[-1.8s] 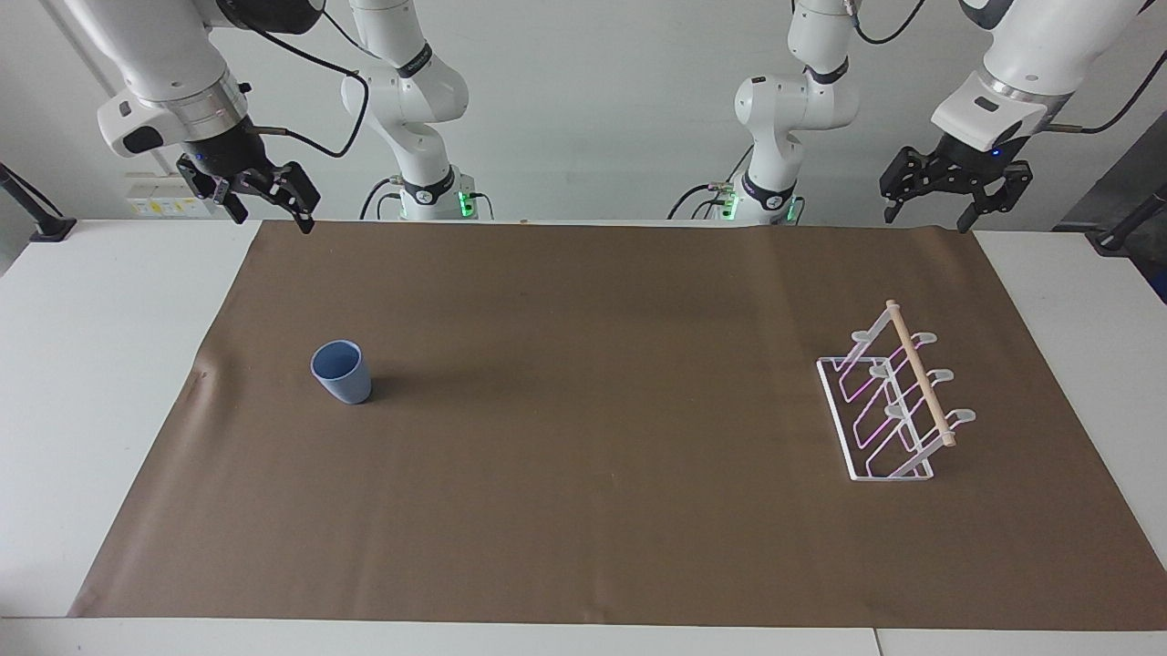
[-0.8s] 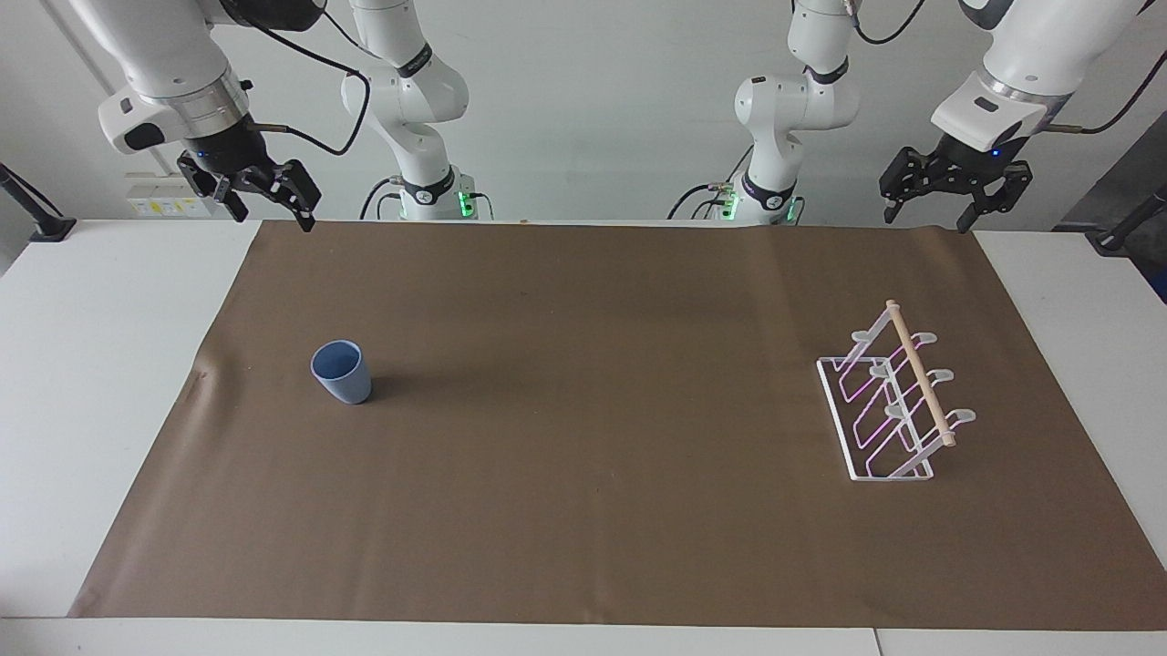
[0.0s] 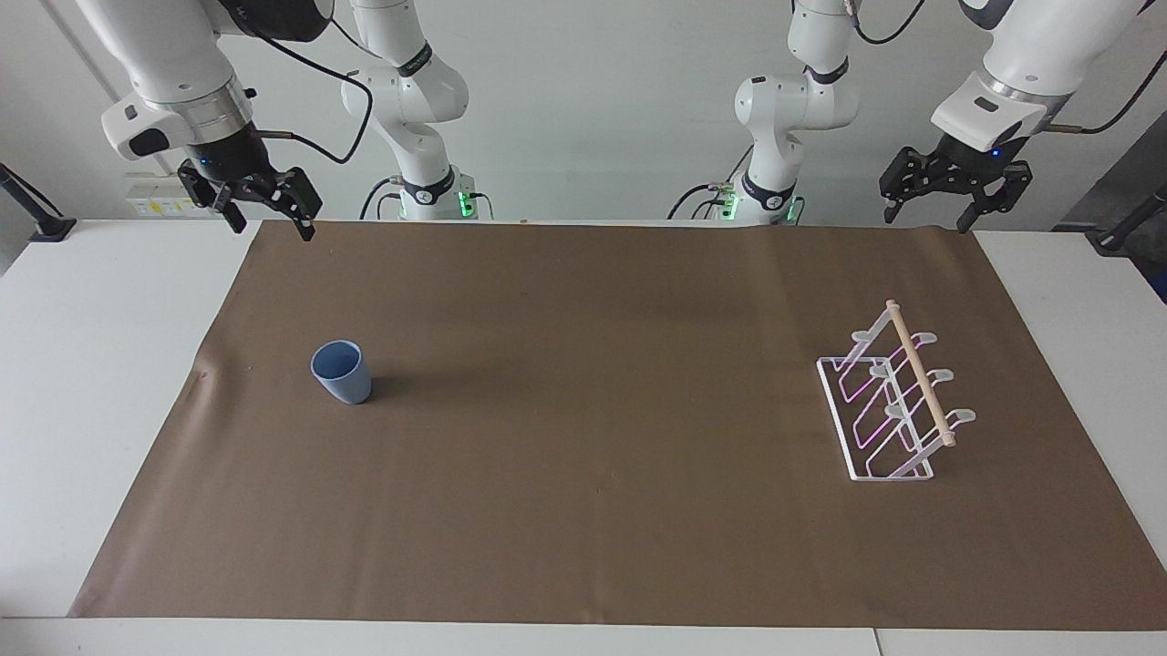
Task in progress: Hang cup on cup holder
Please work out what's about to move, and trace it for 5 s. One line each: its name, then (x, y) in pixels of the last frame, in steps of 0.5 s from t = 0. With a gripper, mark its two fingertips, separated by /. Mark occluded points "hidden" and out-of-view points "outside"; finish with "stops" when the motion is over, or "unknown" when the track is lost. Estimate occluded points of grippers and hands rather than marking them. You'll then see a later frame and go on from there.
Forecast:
blue cup: (341, 372) (341, 372) (341, 372) (341, 372) (341, 372) (341, 372) (342, 375) (351, 371) (399, 362) (486, 325) (532, 278)
robot's left gripper: (893, 218)/(962, 227) (894, 218)/(962, 227) (894, 218)/(962, 227) (894, 218)/(962, 227) (894, 218)/(962, 227) (894, 218)/(962, 227) (894, 218)/(962, 227) (894, 218)/(962, 227) (894, 218)/(962, 227) (892, 218)/(960, 226) (874, 221)/(935, 220)
robot's right gripper: (243, 228)/(307, 236) (245, 240)/(307, 246) (245, 328)/(304, 326) (269, 360)/(324, 357) (282, 370)/(335, 368) (286, 371)/(337, 369) (311, 375)/(319, 374) (322, 369)/(324, 369) (364, 361)/(366, 360) (460, 331)/(462, 330) (500, 288)/(501, 286)

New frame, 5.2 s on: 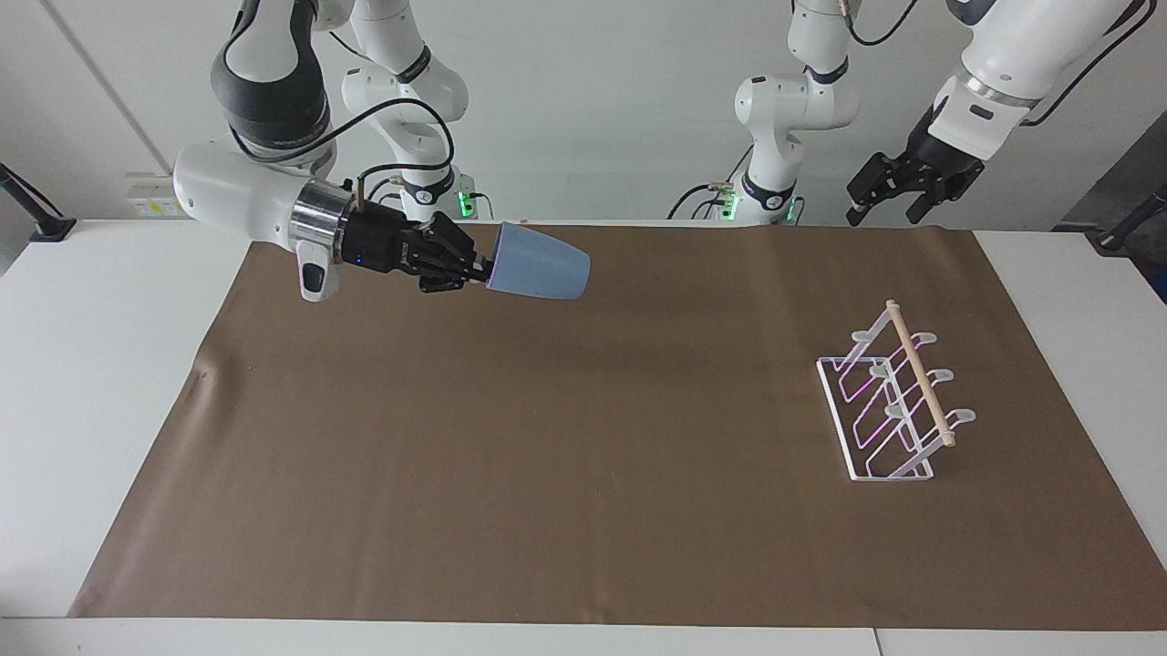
blue cup: (538, 264) (575, 239) (603, 240) (626, 241) (640, 242) (646, 242) (651, 242) stops
robot's left gripper: (856, 221)/(911, 218) (796, 218)/(831, 209) (774, 210)/(783, 193) (781, 255)/(762, 211) (754, 294)/(731, 232) (748, 290)/(724, 225) (705, 280)/(687, 216) (688, 268)/(673, 205) (671, 270)/(656, 209) stops
robot's right gripper: (505, 277)/(505, 276) (545, 257)/(545, 255) (576, 251)/(576, 249) (596, 257)/(596, 256) (613, 255)/(613, 254) (614, 257)/(614, 256) (620, 257)/(620, 256) stops

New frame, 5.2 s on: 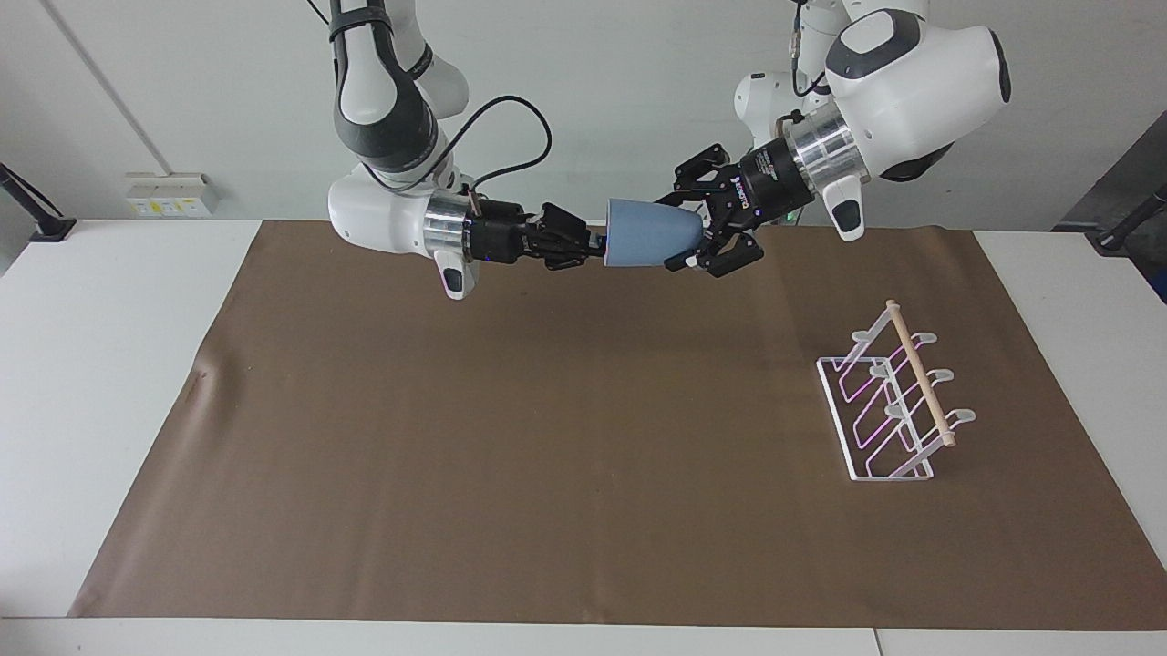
blue cup: (653, 233) (653, 231) (653, 230) (650, 230) (647, 228) (647, 225) (650, 228) (664, 250) (699, 276) (758, 308) (833, 341)
robot's left gripper: (669, 265)/(655, 213) (669, 262)/(655, 213) (670, 261)/(655, 211) (670, 261)/(656, 211) (666, 251)/(652, 203) (666, 249)/(653, 202) (669, 251)/(655, 203) (686, 271)/(673, 227) (721, 295)/(714, 258) (781, 322)/(777, 290) (869, 355)/(863, 326)
robot's right gripper: (621, 249)/(621, 247) (621, 247)/(621, 246) (621, 246)/(621, 245) (621, 247)/(621, 245) (619, 255)/(620, 247) (614, 262)/(616, 239) (602, 270)/(605, 244) (543, 305)/(561, 276) (449, 328)/(494, 314) (352, 338)/(413, 333) (292, 280)/(357, 282)

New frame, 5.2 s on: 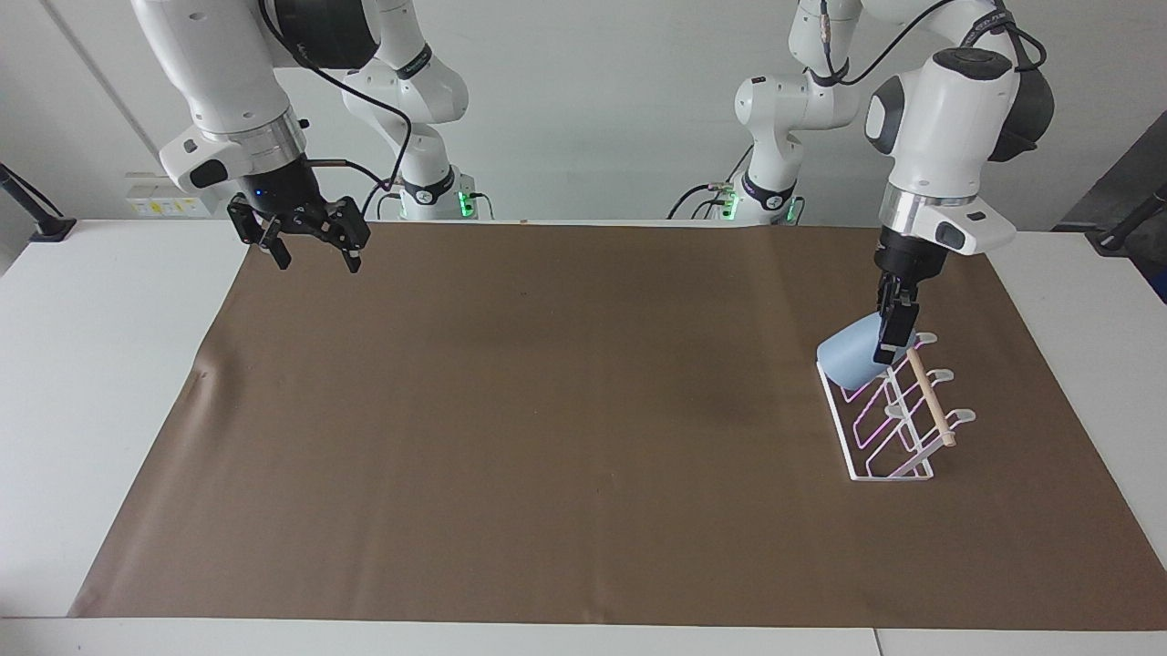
blue cup: (857, 352) (897, 377) (910, 394) (913, 406) (915, 412) (903, 411) (892, 411) stops
robot's left gripper: (885, 361)/(883, 332) (911, 388)/(920, 359) (919, 407)/(936, 378) (924, 419)/(946, 391) (920, 424)/(945, 398) (905, 424)/(932, 400) (895, 423)/(918, 397) (896, 423)/(914, 396) (896, 421)/(908, 392) stops
robot's right gripper: (288, 264)/(353, 267) (259, 224)/(322, 231) (244, 227)/(309, 230) (236, 223)/(300, 229) stops

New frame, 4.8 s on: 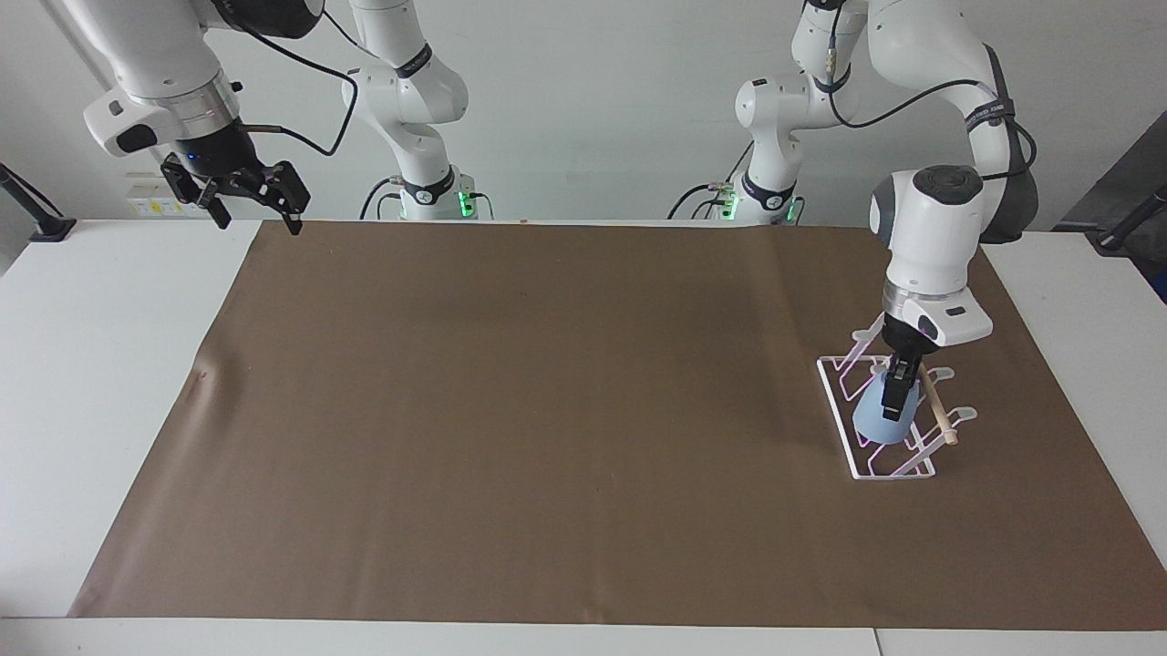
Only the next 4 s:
robot's left gripper: (896, 418)/(906, 389) (895, 411)/(908, 373) (898, 399)/(912, 359) (887, 371)/(907, 331) (860, 305)/(912, 286) (863, 262)/(927, 261) (871, 248)/(937, 249) (872, 244)/(937, 247) (877, 241)/(943, 245)

